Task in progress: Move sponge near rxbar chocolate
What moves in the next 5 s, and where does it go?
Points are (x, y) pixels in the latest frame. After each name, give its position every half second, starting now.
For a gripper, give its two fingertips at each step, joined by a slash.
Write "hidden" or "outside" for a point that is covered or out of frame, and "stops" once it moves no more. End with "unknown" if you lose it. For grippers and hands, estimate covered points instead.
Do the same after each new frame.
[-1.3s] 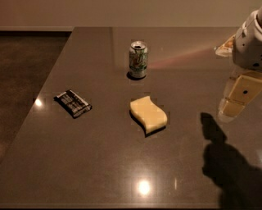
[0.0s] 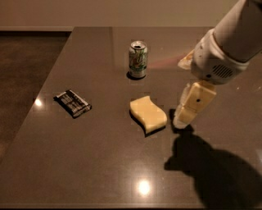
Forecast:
yellow sponge: (148, 114) (148, 114) (148, 114) (148, 114) (148, 114) (142, 111) (135, 107) (127, 104) (115, 103) (103, 104) (99, 105)
robot gripper: (179, 125)/(180, 64) (164, 132)/(167, 75) (153, 139)/(160, 84) (149, 142)/(158, 92) (146, 141)/(155, 96) (142, 132)/(149, 98) (138, 123)/(144, 101) (132, 117)/(136, 102) (120, 117)/(125, 102) (109, 117)/(114, 102) (103, 120)/(109, 98)

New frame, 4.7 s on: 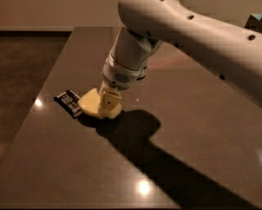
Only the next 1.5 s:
robot gripper: (105, 117)/(110, 102) (102, 121)/(109, 97) (99, 125)/(108, 91) (97, 128)/(108, 87)

